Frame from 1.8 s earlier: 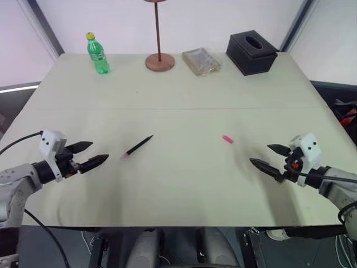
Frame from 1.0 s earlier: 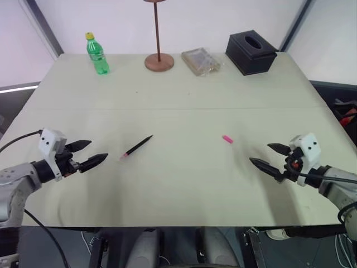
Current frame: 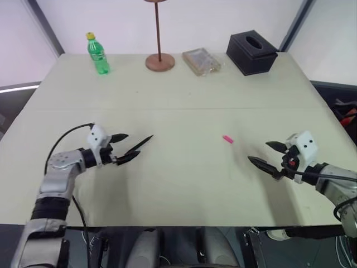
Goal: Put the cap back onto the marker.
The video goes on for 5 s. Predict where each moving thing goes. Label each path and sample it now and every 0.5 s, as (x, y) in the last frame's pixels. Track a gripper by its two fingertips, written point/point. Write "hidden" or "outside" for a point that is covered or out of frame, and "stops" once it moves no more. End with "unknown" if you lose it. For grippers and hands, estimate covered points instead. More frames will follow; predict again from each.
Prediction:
black marker: (138, 146) (138, 146) (138, 146) (139, 145) (137, 136) (139, 129) (142, 131) (143, 133) (146, 124) (159, 117) (173, 127)
pink marker cap: (228, 139) (228, 139) (228, 139) (228, 139) (228, 139) (228, 139) (228, 139) (228, 138) (226, 133) (219, 128) (210, 131)
left gripper: (129, 135)/(141, 151) (139, 132)/(151, 148) (139, 141)/(144, 147) (142, 142)/(144, 145) (141, 133)/(142, 136) (144, 127)/(144, 131) (147, 129)/(147, 133) (148, 130)/(148, 134) (151, 122)/(151, 126) (165, 115)/(164, 119) (178, 126)/(178, 130)
right gripper: (266, 143)/(248, 156) (266, 145)/(247, 158) (266, 146)/(247, 158) (265, 145)/(246, 157) (264, 138)/(245, 151) (250, 134)/(233, 147) (236, 135)/(222, 146) (232, 136)/(223, 143) (228, 132)/(225, 136) (220, 127)/(218, 131) (212, 130)/(210, 134)

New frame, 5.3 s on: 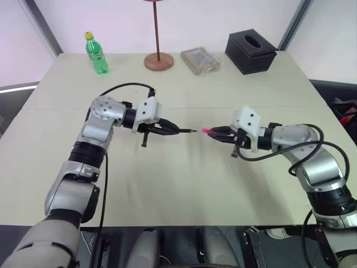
pink marker cap: (208, 131) (203, 133) (203, 133) (202, 133) (201, 134) (201, 137) (200, 137) (198, 135) (197, 135) (197, 135) (189, 136)
right gripper: (210, 130)/(208, 134) (205, 131)/(203, 136) (205, 132)/(203, 137) (204, 132)/(202, 136) (203, 132)/(201, 137) (203, 135)/(201, 140) (202, 135)/(201, 140) (200, 133)/(199, 138) (199, 133)/(197, 138) (198, 132)/(196, 137) (203, 126)/(199, 135)

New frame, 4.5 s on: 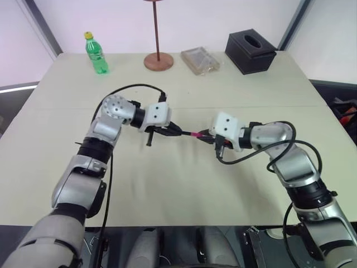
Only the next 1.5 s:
black marker: (177, 132) (169, 134) (162, 136) (152, 136)
pink marker cap: (197, 135) (189, 136) (180, 137) (169, 135)
left gripper: (182, 131)/(181, 135) (174, 133)/(174, 136) (167, 135)/(166, 138) (156, 134)/(156, 137)
right gripper: (198, 132)/(196, 137) (203, 126)/(199, 135) (207, 120)/(202, 132) (220, 109)/(213, 121)

